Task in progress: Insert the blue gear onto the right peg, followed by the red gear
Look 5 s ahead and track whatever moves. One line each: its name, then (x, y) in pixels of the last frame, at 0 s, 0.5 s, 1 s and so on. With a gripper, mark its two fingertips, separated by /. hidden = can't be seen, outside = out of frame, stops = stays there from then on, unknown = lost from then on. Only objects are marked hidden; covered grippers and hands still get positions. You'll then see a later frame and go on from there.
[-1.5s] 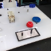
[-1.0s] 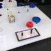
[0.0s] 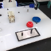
blue gear: (36, 19) (36, 19) (36, 19) (37, 19) (38, 19) (40, 17) (40, 17) (39, 18) (37, 21) (36, 26) (34, 29)
robot gripper with green fingertips: (37, 9)/(49, 8) (35, 14)/(46, 13) (34, 20)/(44, 19) (34, 21)/(43, 20) (35, 21)/(43, 20) (37, 19)/(44, 18) (36, 19)/(44, 17) (35, 20)/(44, 19) (33, 24)/(43, 22) (31, 29)/(41, 26) (30, 32)/(40, 30)

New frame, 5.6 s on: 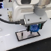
blue gear: (34, 28) (33, 28) (33, 29) (32, 29) (32, 29) (32, 31) (31, 32) stops
robot gripper with green fingertips: (30, 31)/(40, 29) (29, 31)/(39, 29) (28, 32)/(38, 30) (28, 32)/(38, 30) (28, 32)/(38, 30) (28, 34)/(37, 32) (27, 35)/(37, 33) (27, 33)/(39, 31) (27, 28)/(41, 26) (27, 25)/(40, 23) (25, 25)/(38, 23)

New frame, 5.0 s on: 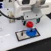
red gear: (30, 24) (30, 24) (30, 24) (30, 24) (31, 24) (34, 21) (35, 23) (36, 25) (35, 28) (34, 29) (34, 27)
robot gripper with green fingertips: (25, 25)/(38, 23) (24, 27)/(37, 24) (26, 27)/(36, 25) (27, 27)/(36, 25) (28, 27)/(35, 25) (31, 23)/(37, 21) (32, 25)/(39, 24) (32, 28)/(40, 26) (32, 30)/(40, 28) (30, 31)/(38, 30) (30, 30)/(38, 28)

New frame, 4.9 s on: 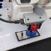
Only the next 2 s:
red gear: (34, 27) (34, 27) (33, 29) (32, 31) (32, 31)
robot gripper with green fingertips: (31, 30)/(38, 28) (30, 29)/(38, 28) (29, 31)/(37, 30) (29, 33)/(36, 31) (28, 34)/(36, 32)

